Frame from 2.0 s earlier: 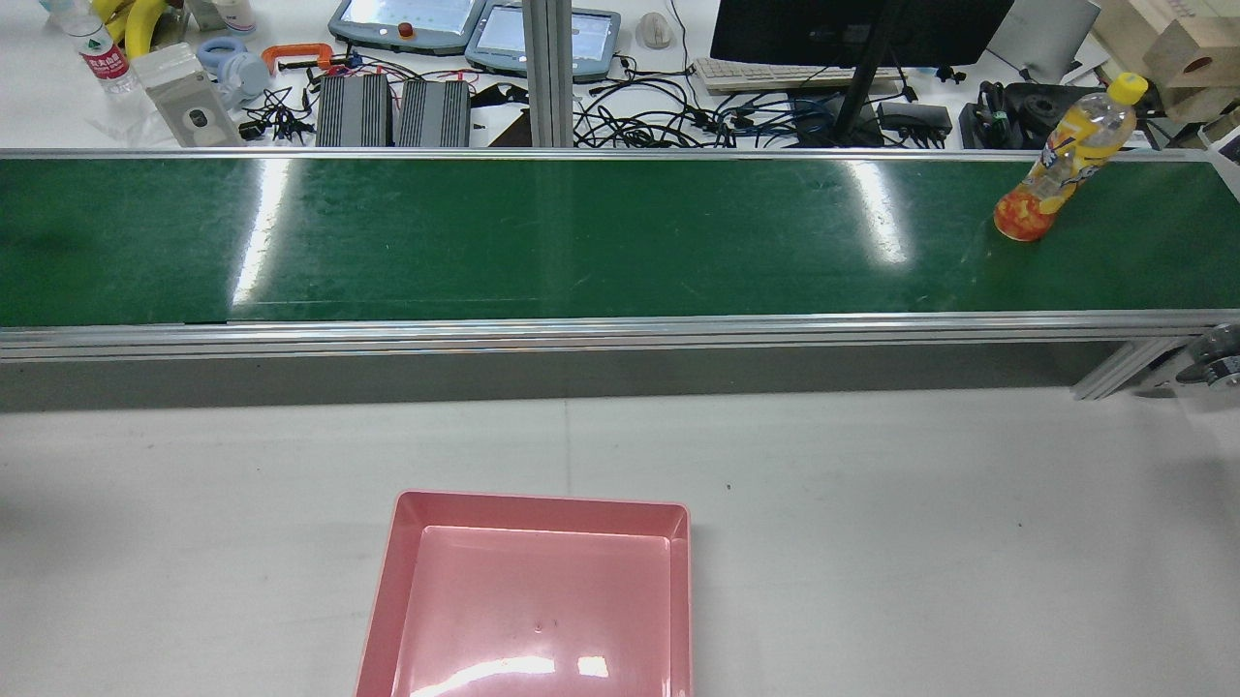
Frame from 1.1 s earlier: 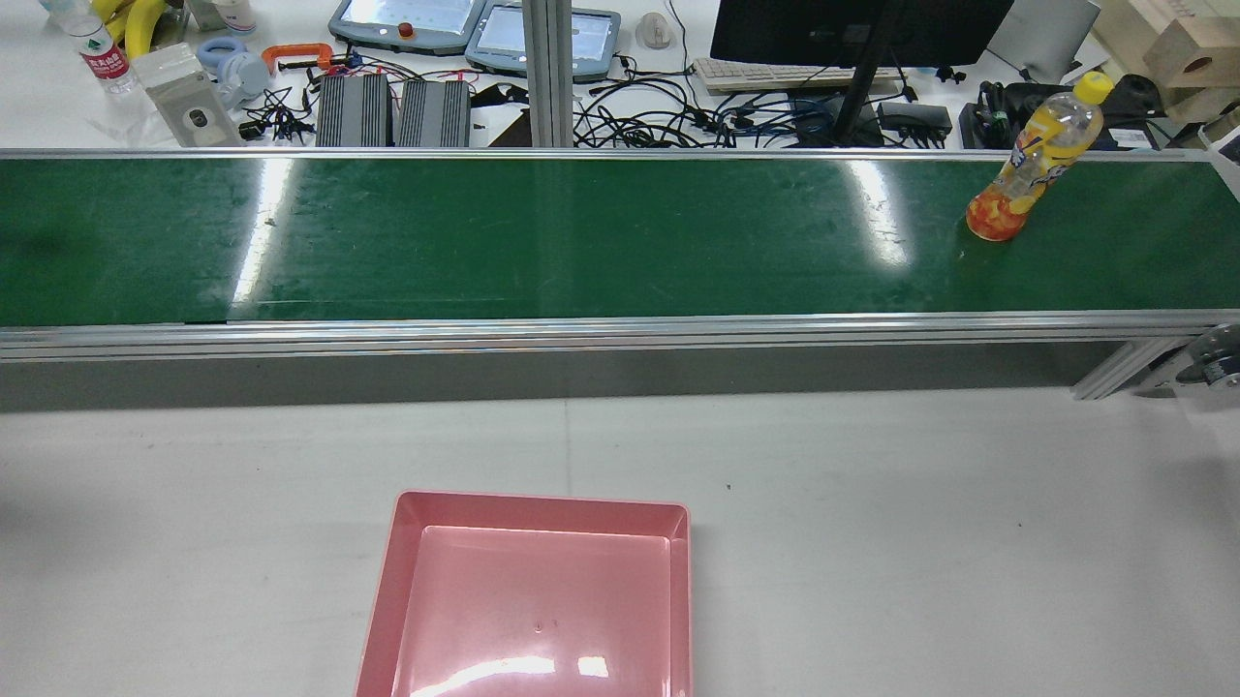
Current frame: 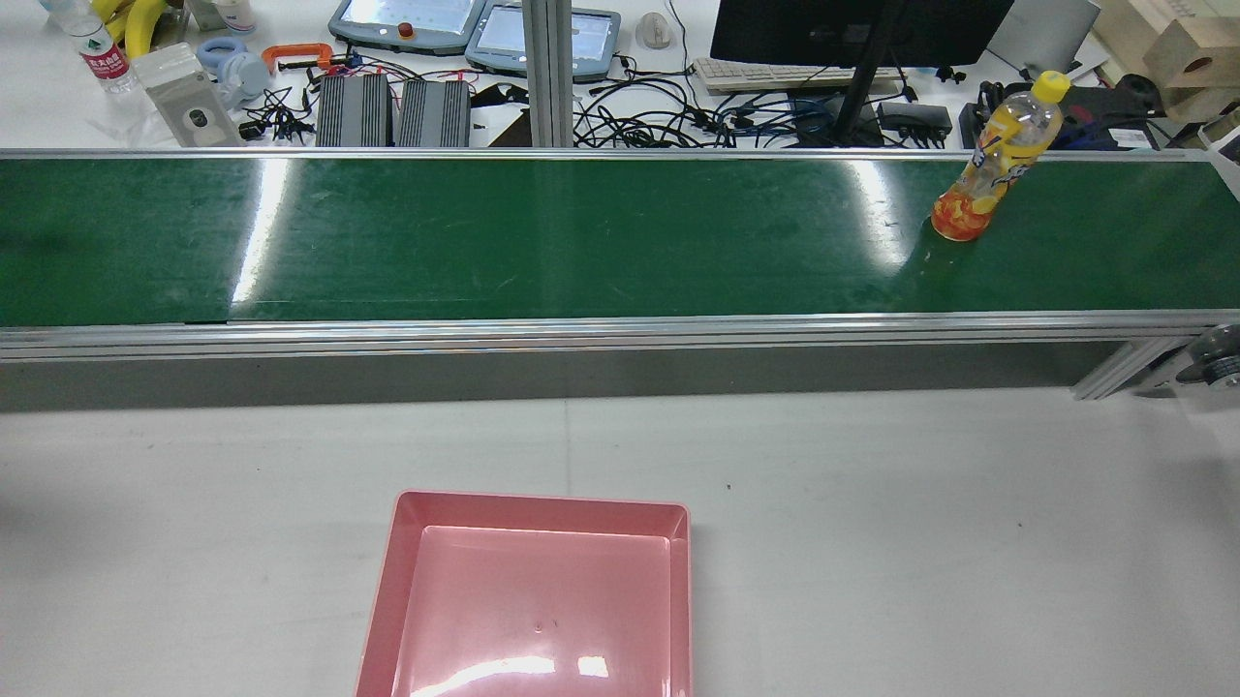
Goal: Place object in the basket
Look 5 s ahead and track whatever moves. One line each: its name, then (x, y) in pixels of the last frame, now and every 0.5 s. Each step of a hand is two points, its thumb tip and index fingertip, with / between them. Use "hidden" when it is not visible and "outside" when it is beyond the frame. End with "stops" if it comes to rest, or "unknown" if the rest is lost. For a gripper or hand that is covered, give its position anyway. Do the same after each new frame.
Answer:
yellow-capped drink bottle: (996, 161) (979, 161) (962, 161) (943, 161) (924, 160) (905, 159) (887, 159) (869, 159) (851, 159) (834, 159) (814, 159)

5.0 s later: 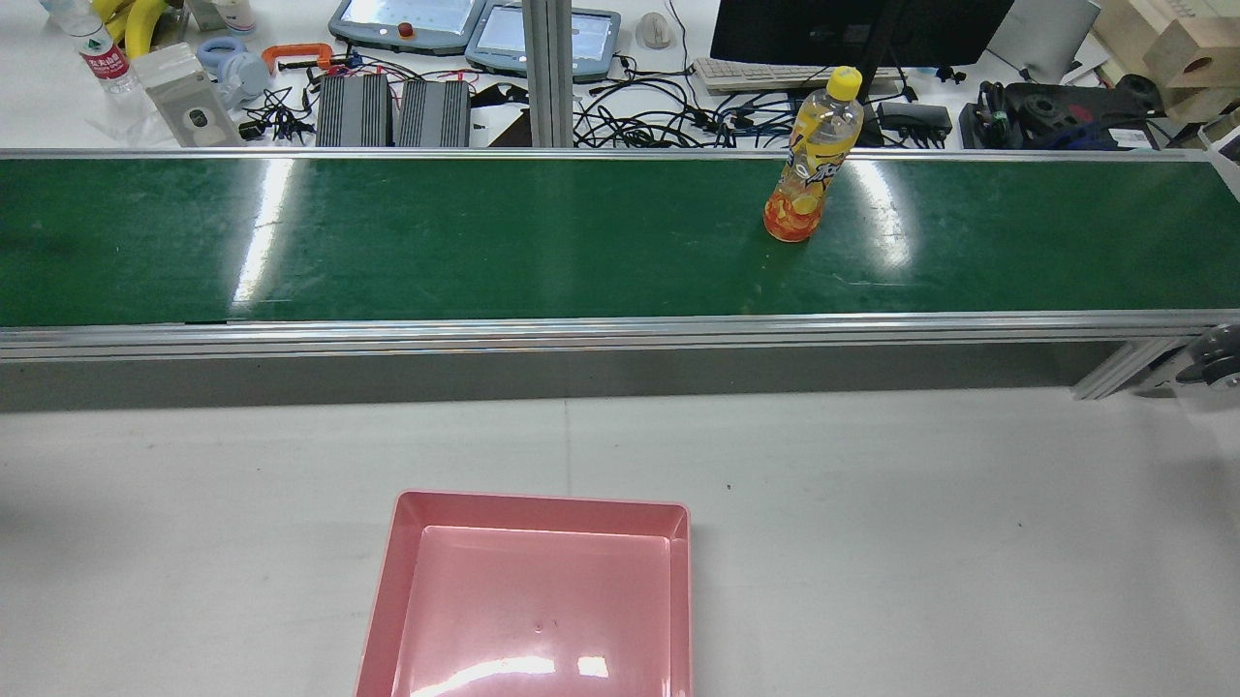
yellow-capped drink bottle: (812, 159) (794, 159) (774, 159) (757, 157) (739, 157) (720, 157) (700, 157) (681, 157) (663, 157) (644, 157) (623, 157)

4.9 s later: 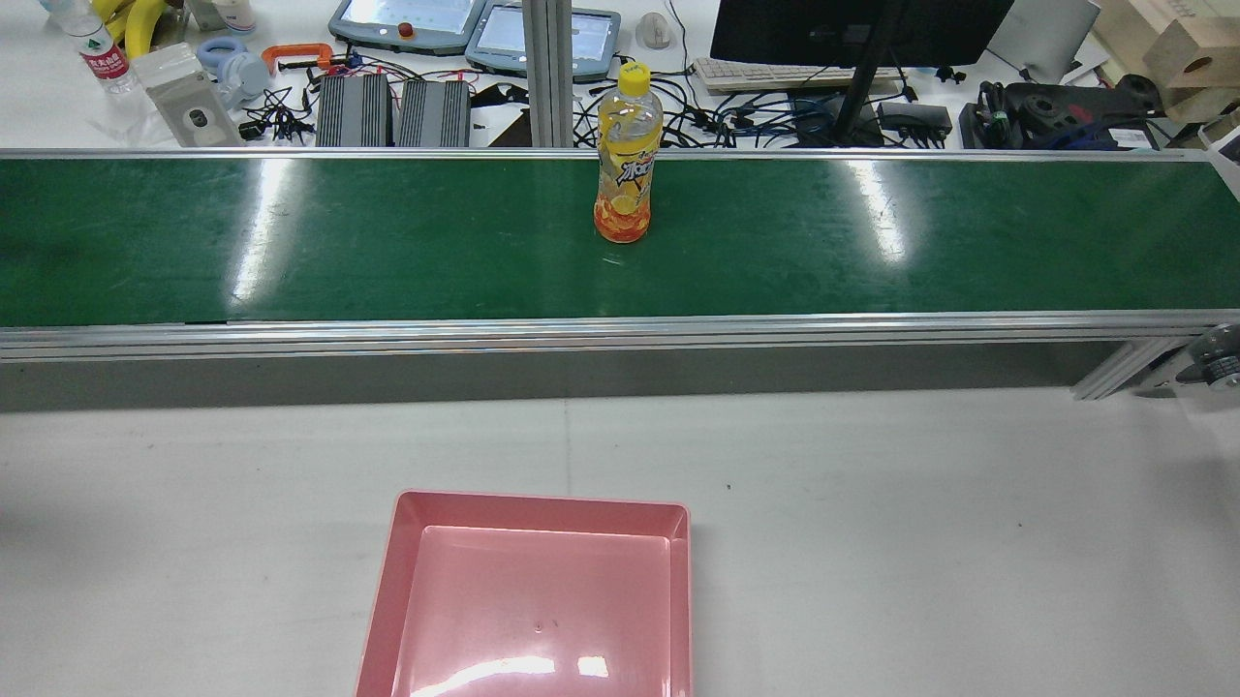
yellow-capped drink bottle: (626, 157) (606, 157) (588, 157) (568, 156) (547, 155) (526, 155) (505, 155) (485, 155) (466, 155) (446, 155) (426, 155)
five-fingered robot hand: outside outside outside outside outside outside (27, 157)/(50, 10) (71, 131)/(88, 4) (135, 122)/(149, 0) (159, 128)/(170, 0) (162, 132)/(168, 0)

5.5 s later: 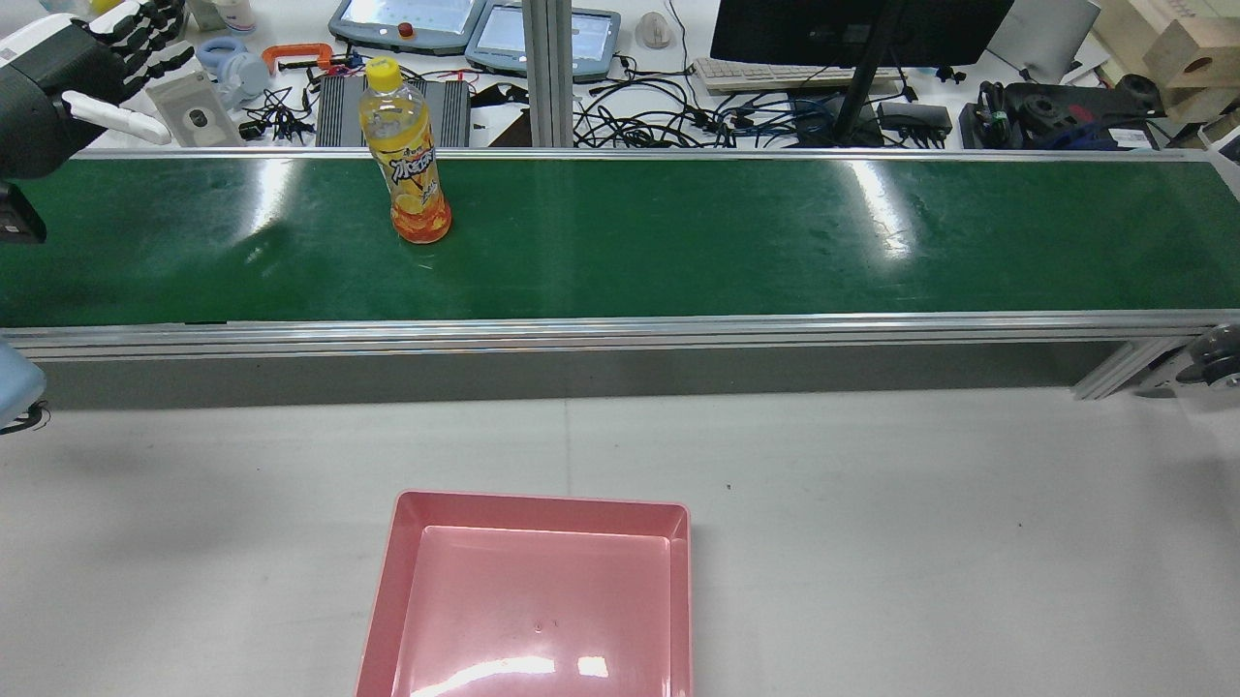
yellow-capped drink bottle: (405, 155) (385, 155) (365, 155) (343, 155) (323, 155) (304, 153) (290, 151) (275, 139) (299, 141) (401, 261) (492, 416)
five-fingered robot hand: (165, 135)/(167, 0) (194, 156)/(202, 14) (224, 177)/(237, 28) (238, 170)/(255, 25) (258, 176)/(278, 34) (292, 183)/(315, 45) (326, 172)/(353, 96) (320, 144)/(337, 103) (347, 146)/(361, 104) (453, 276)/(474, 224) (542, 435)/(572, 359)

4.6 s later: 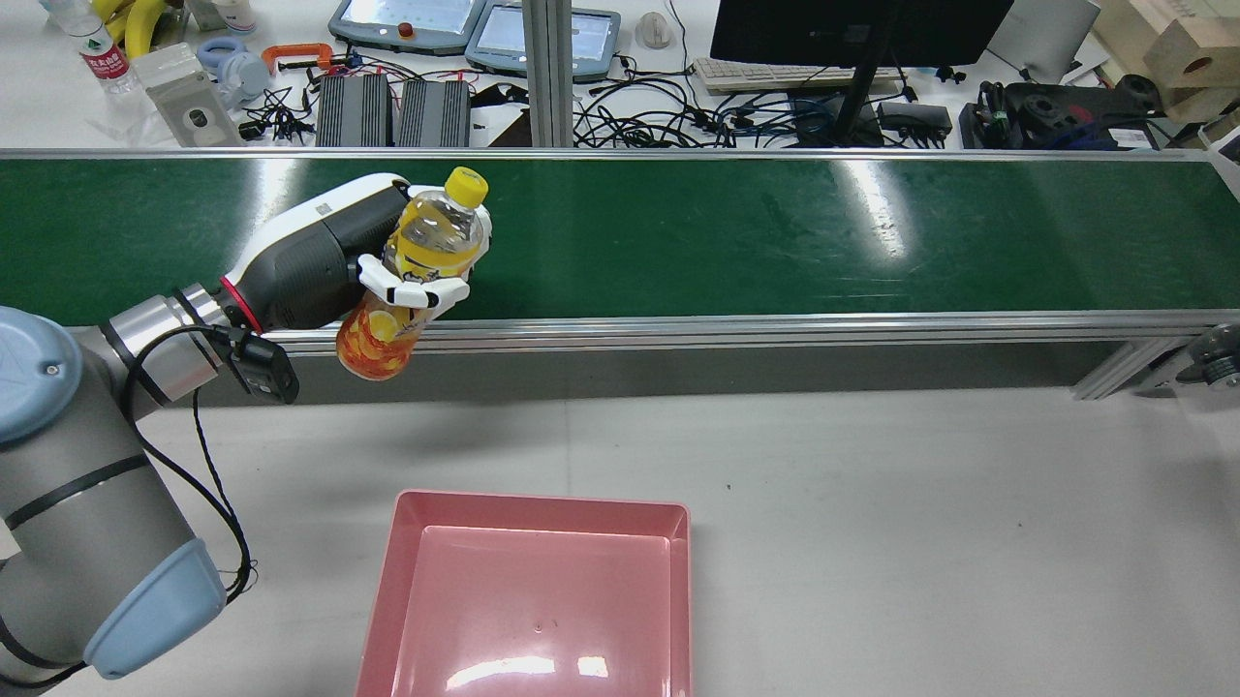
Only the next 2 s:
yellow-capped drink bottle: (413, 275) (496, 422) (515, 473) (486, 505) (448, 523)
five-fingered robot hand: (465, 290)/(486, 238) (547, 443)/(577, 364) (572, 506)/(617, 386) (545, 551)/(635, 355) (532, 568)/(642, 339)

